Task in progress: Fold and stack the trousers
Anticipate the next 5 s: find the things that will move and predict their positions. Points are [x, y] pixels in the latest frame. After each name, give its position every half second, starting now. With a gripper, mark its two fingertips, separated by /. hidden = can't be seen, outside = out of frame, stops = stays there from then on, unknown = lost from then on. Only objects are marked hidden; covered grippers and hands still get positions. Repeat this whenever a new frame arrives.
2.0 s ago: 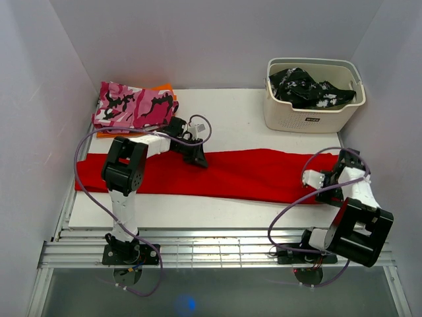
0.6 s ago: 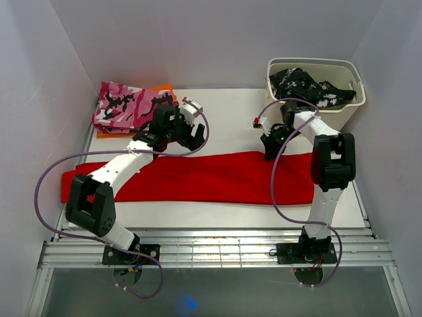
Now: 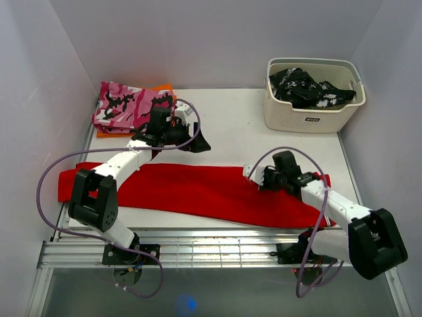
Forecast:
robot's left gripper: [199, 145]/[211, 148] [222, 159]/[233, 161] [233, 164]/[242, 163] [236, 160]/[246, 159] [240, 168]/[247, 169] [242, 155]/[251, 160] [247, 160]/[248, 174] [252, 175]/[252, 178] [250, 176]/[250, 178] [249, 179]/[249, 181] [248, 182]/[248, 184]
robot's right gripper: [263, 180]/[263, 180] [265, 181]/[265, 181] [263, 166]/[263, 166] [262, 168]/[262, 168] [262, 170]/[262, 170] [262, 170]/[262, 170] [262, 171]/[262, 171] [264, 177]/[264, 166] [298, 166]/[305, 146] [295, 166]/[298, 147] [283, 184]/[280, 166]

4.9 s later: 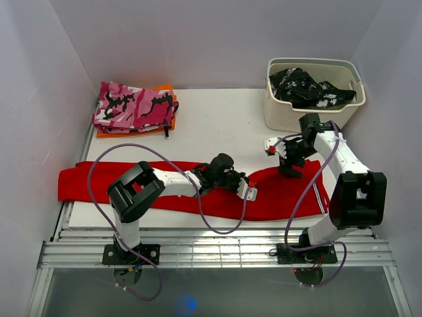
robot's left gripper: [248, 182]/[248, 183] [248, 177]/[248, 179] [233, 149]/[239, 172] [233, 158]/[239, 166] [244, 181]/[249, 182] [250, 189]/[259, 189] [254, 182]/[264, 182] [245, 178]/[251, 178] [253, 183]/[258, 184] [247, 179]/[254, 179] [254, 181]/[254, 181]
robot's right gripper: [285, 177]/[283, 158] [283, 178]/[283, 177] [285, 187]/[284, 186] [284, 186]/[284, 185] stops

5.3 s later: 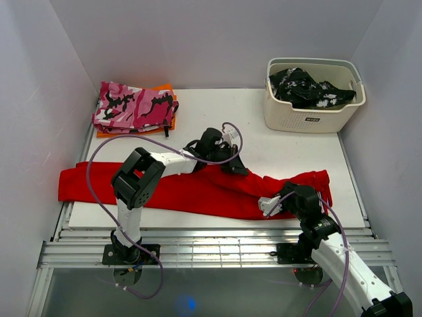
red trousers: [200, 189] [202, 188] [205, 188] [207, 188] [207, 188] [207, 188] [207, 188] [210, 188] stops
robot's left gripper: [248, 173]/[248, 173] [241, 161]/[241, 161] [243, 137]/[245, 138] [226, 156]/[230, 160] [240, 201]/[240, 215] [248, 202]/[246, 216] [250, 211]/[249, 217] [249, 222]/[249, 222] [249, 221]/[248, 227] [252, 175]/[261, 197] [196, 178]/[207, 183]
robot's right gripper: [286, 183]/[286, 182] [287, 185]/[287, 182] [288, 191]/[287, 172] [269, 152]/[275, 135] [251, 164]/[258, 156] [252, 166]/[252, 166] [252, 165]/[252, 165] [253, 157]/[254, 157] [253, 150]/[262, 145] [287, 142]/[302, 134] [289, 189]/[302, 188]

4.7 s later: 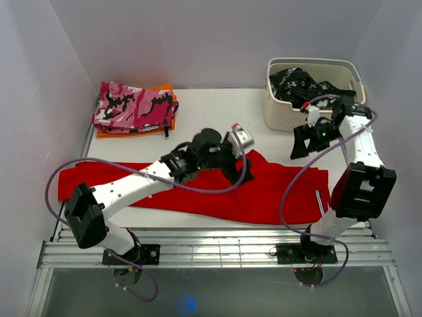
red trousers: [211, 188] [218, 187] [236, 183] [236, 183] [234, 183] [229, 182] [213, 180] [212, 180] [226, 181] [231, 182] [231, 182]
robot's left gripper: [242, 160]/[253, 178] [189, 182]/[201, 185] [145, 167]/[158, 164] [84, 182]/[100, 175] [84, 192]/[98, 188] [97, 187]/[97, 187] [57, 163]/[57, 163] [123, 145]/[123, 145] [176, 164]/[176, 164] [194, 168]/[194, 168] [204, 175]/[204, 175]
robot's right gripper: [290, 158]/[304, 152] [296, 187]/[309, 188] [322, 184]/[338, 182] [318, 185]/[334, 180] [318, 185]/[333, 181] [318, 186]/[333, 181] [314, 187]/[328, 183] [311, 187]/[325, 184] [311, 187]/[325, 184] [309, 192]/[324, 190] [308, 194]/[323, 193]

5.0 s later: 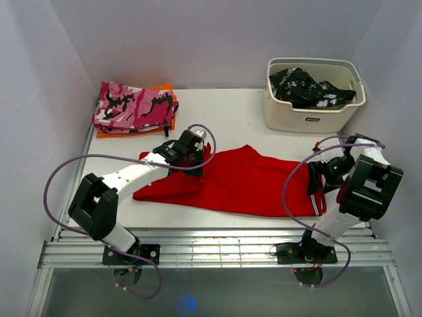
robot's left gripper: [203, 174]/[203, 174] [207, 183]/[207, 183] [212, 187]/[212, 187] [214, 172]/[231, 177] [138, 147]/[151, 142] [119, 158]/[131, 151] [121, 161]/[133, 154] [121, 163]/[133, 156] [119, 165]/[132, 159] [122, 177]/[135, 171] [137, 180]/[147, 175]
robot's right gripper: [308, 194]/[323, 193] [308, 194]/[323, 192] [307, 195]/[322, 193] [306, 194]/[321, 192] [266, 167]/[277, 163] [225, 173]/[234, 170] [217, 177]/[225, 175] [215, 179]/[220, 178] [219, 177]/[219, 177] [227, 180]/[227, 180] [228, 183]/[228, 183]

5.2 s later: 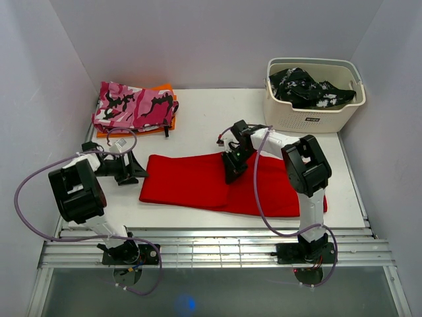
red trousers: [235, 182] [232, 181] [212, 176] [188, 170] [196, 170] [206, 173] [216, 177] [221, 176] stops
robot's left gripper: [139, 180]/[148, 175] [147, 181]/[150, 179] [119, 162]/[119, 162] [111, 147]/[111, 147] [138, 138]/[138, 138] [198, 144]/[198, 144] [241, 170]/[241, 170] [260, 173]/[260, 173] [262, 177]/[262, 177] [261, 181]/[261, 181] [268, 181]/[268, 181]
robot's right gripper: [226, 183]/[227, 183] [220, 180]/[232, 176] [282, 149]/[297, 145] [281, 176]/[293, 178] [262, 180]/[268, 183] [262, 182]/[262, 182] stops

